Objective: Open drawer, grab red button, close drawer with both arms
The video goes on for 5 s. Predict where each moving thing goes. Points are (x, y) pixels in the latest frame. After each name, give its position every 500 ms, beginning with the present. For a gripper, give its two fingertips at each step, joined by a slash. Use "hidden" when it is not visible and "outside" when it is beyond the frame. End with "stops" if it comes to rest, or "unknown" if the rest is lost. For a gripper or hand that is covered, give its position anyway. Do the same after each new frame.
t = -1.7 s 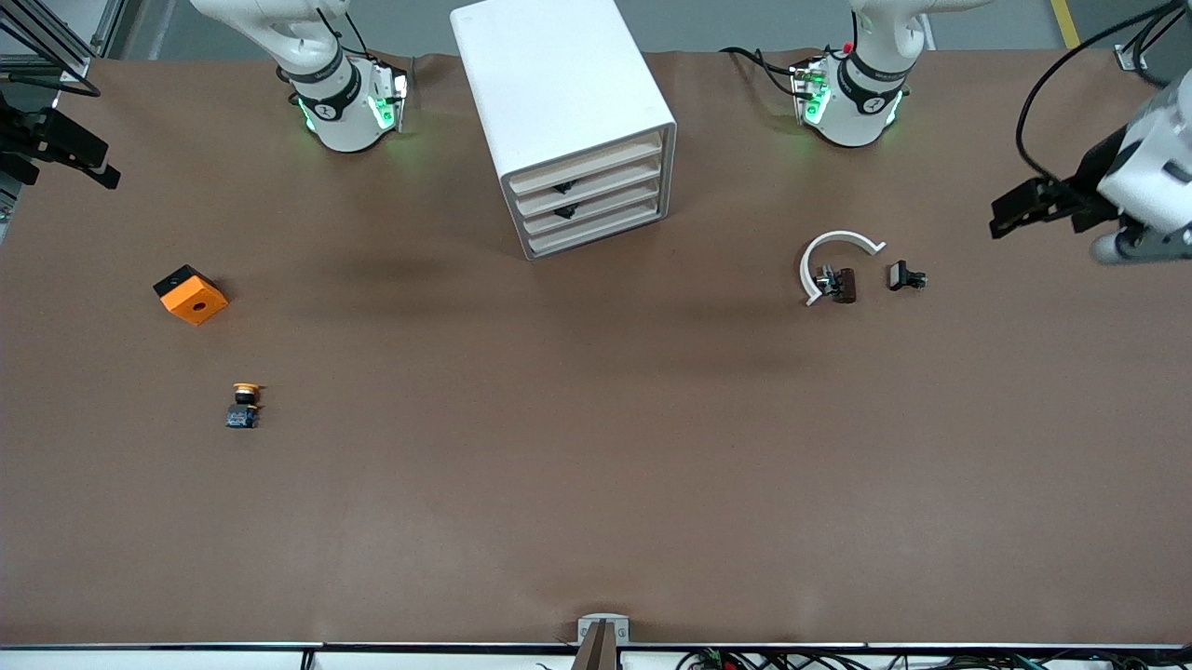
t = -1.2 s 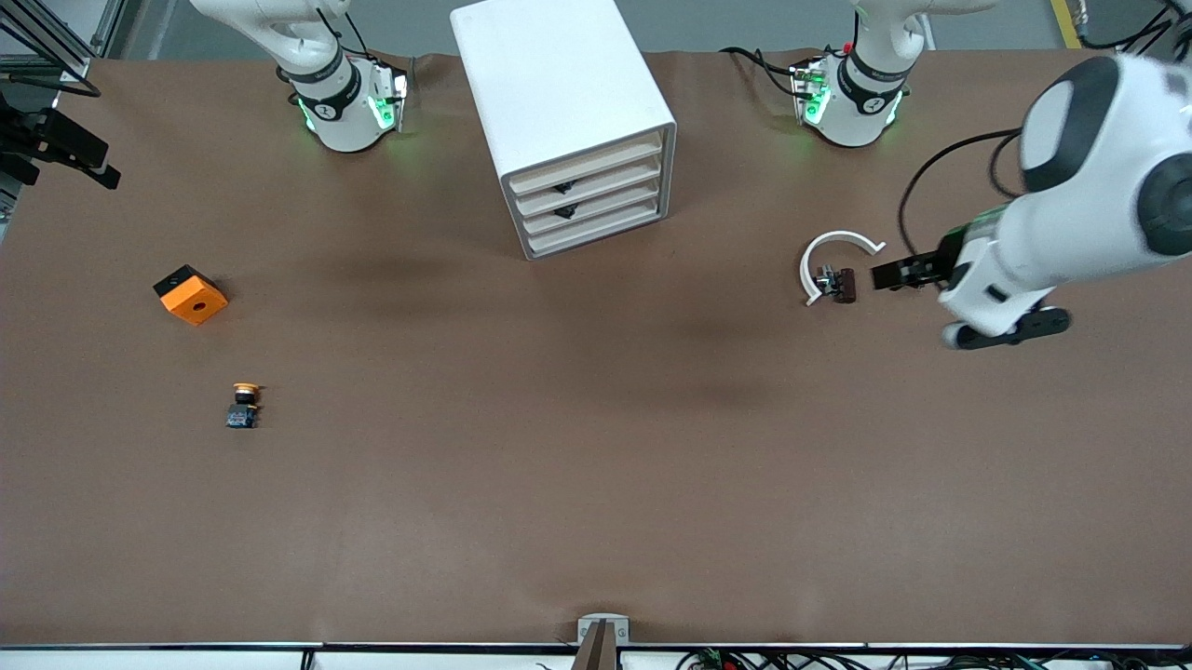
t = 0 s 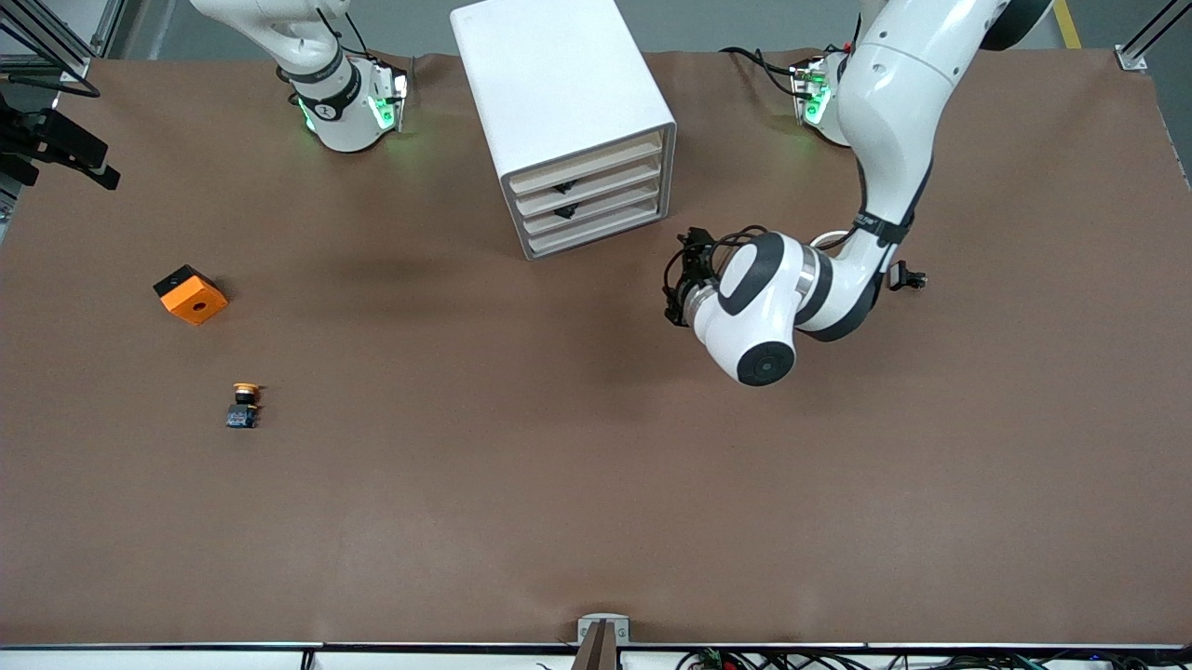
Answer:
red push button: hidden hidden hidden hidden hidden (583, 197) (589, 211) (594, 225) stops
white drawer: (575, 145) (575, 145) (575, 145) (575, 145) (575, 145) (583, 169) (592, 194) (596, 208) stops
robot's left gripper: (665, 285)/(679, 237) (626, 263)/(627, 220) (606, 228)/(602, 196) (598, 199)/(596, 178) (596, 180)/(595, 176) (603, 195)/(603, 191) (614, 223)/(613, 219) (617, 267)/(615, 247) (646, 328)/(641, 283) (707, 373)/(707, 318) (769, 388)/(783, 330)
robot's right gripper: (39, 180)/(115, 183) (39, 180)/(114, 183) (39, 180)/(114, 183) (39, 180)/(114, 183) (33, 180)/(108, 185) (60, 234)/(131, 239) (77, 269)/(150, 273) (123, 279)/(192, 288) (280, 259)/(336, 285) (476, 232)/(525, 263) (549, 223)/(591, 254)

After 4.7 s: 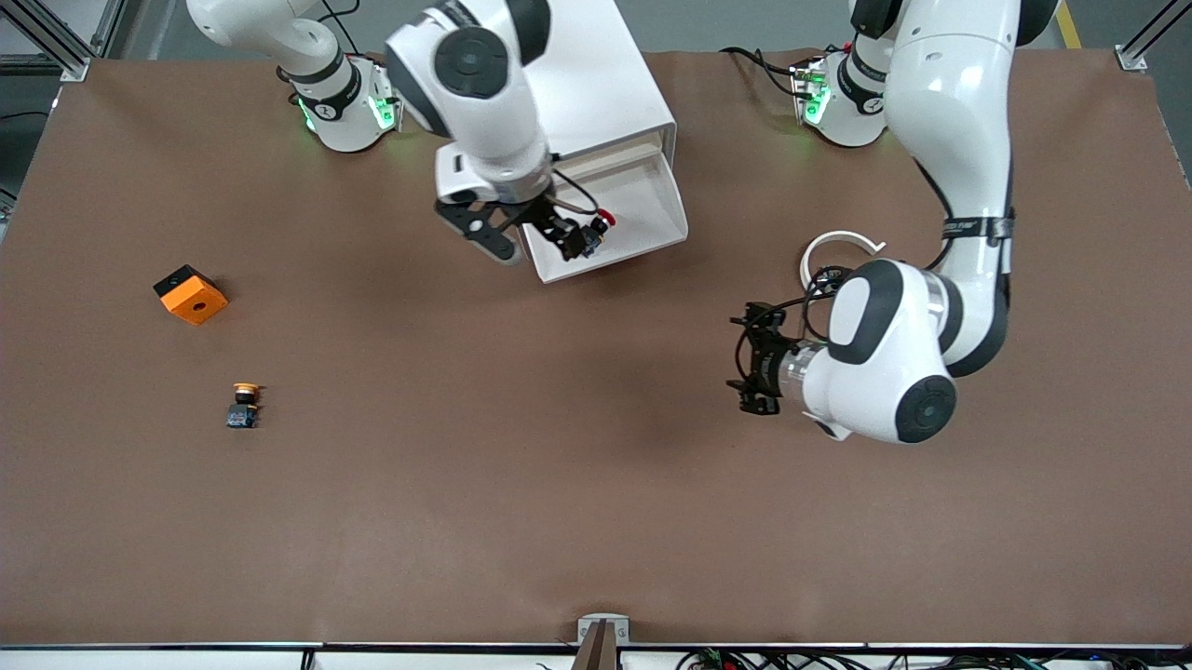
red push button: (592, 231) (592, 231) (592, 231) (592, 231) (592, 231) (592, 231) (563, 252) (457, 307) (348, 367) (303, 395) (293, 403)
robot's left gripper: (730, 379)/(733, 322) (777, 388)/(803, 332) (800, 385)/(854, 350) (811, 376)/(870, 352) (811, 370)/(871, 350) (807, 368)/(867, 348) (785, 366)/(845, 348) (695, 365)/(749, 357) (647, 322)/(699, 319) (612, 288)/(662, 283) (595, 253)/(644, 249)
robot's right gripper: (521, 223)/(567, 254) (553, 230)/(595, 261) (555, 234)/(597, 263) (562, 226)/(605, 254) (566, 227)/(604, 251) (575, 236)/(594, 247) (560, 250)/(580, 263) (428, 319)/(453, 328) (329, 388)/(353, 389) (281, 411)/(305, 411) (280, 414)/(301, 415)

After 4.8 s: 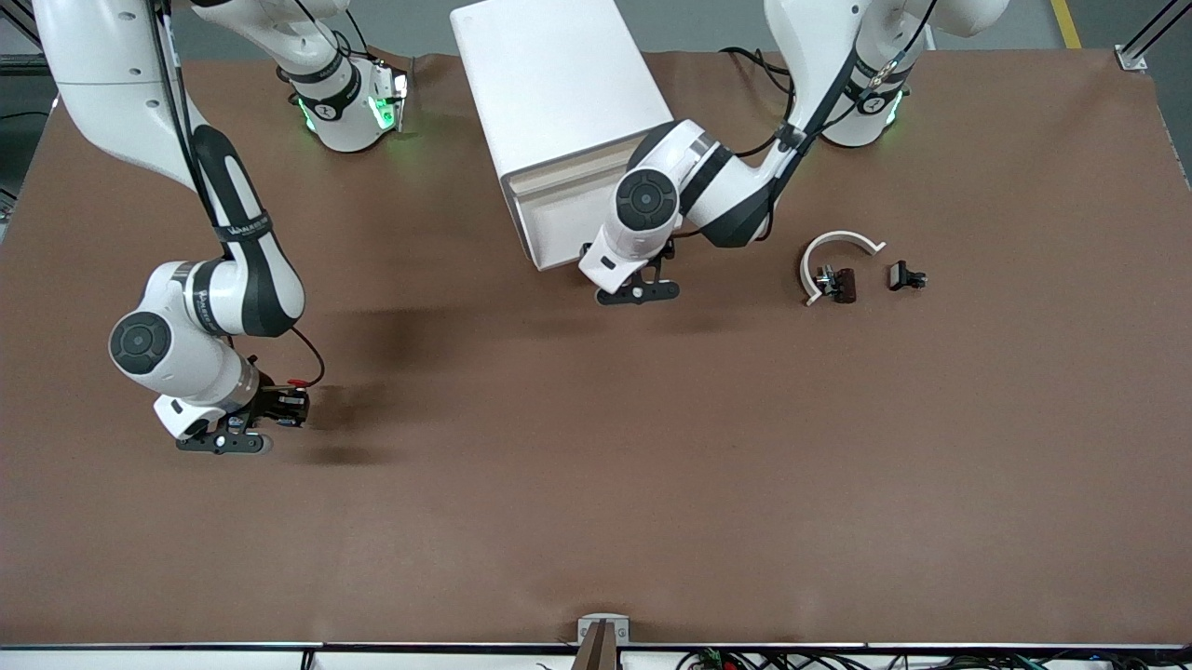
white drawer: (594, 201) (585, 173) (575, 147) stops
robot's left gripper: (598, 263)/(648, 259) (582, 233)/(631, 229) (572, 210)/(620, 205) (583, 239)/(632, 230) (672, 336)/(722, 316) (814, 387)/(870, 366) (952, 377)/(1011, 347) (1017, 306)/(1092, 284) (1032, 244)/(1110, 227) (1024, 218)/(1103, 206) (1008, 194)/(1088, 184)
robot's right gripper: (277, 415)/(299, 416) (281, 415)/(303, 416) (276, 420)/(298, 421) (266, 421)/(299, 421) (247, 427)/(298, 426) (189, 402)/(247, 401) (87, 353)/(161, 354) (41, 329)/(120, 332) outside/(49, 242) (2, 239)/(79, 242) (29, 226)/(106, 225)

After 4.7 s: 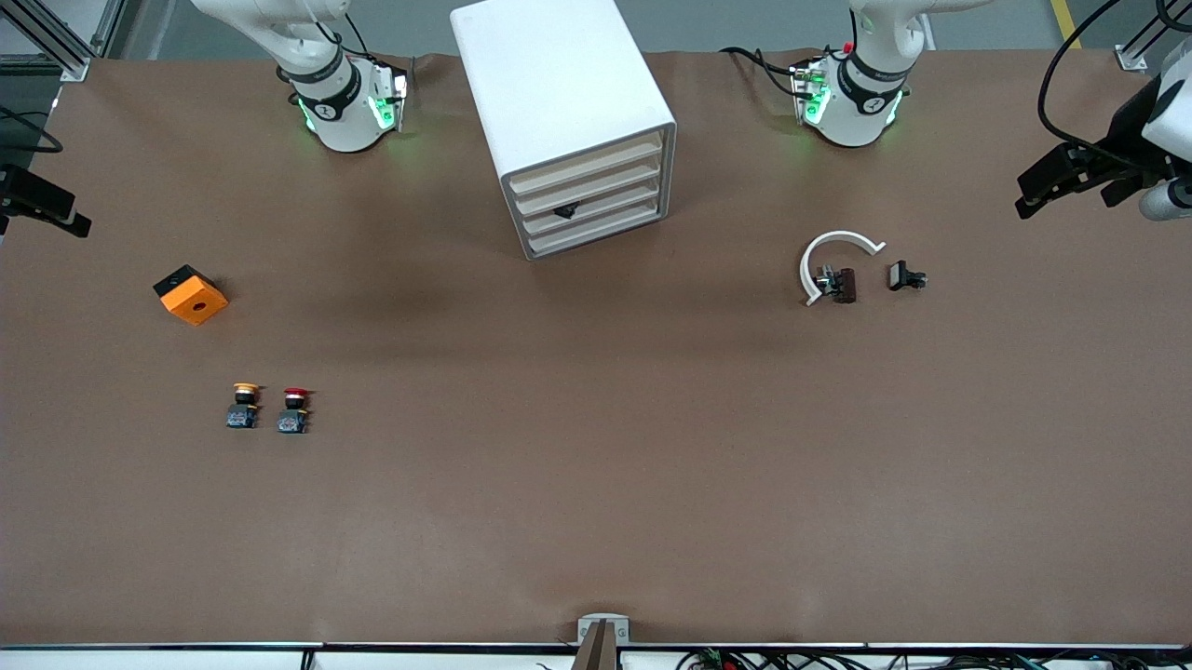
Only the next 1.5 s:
robot's left gripper: (1022, 213)/(1101, 202) (1006, 185)/(1087, 175) stops
robot's right gripper: (9, 228)/(86, 230) (34, 221)/(111, 221) (34, 212)/(112, 212) (33, 203)/(109, 204)

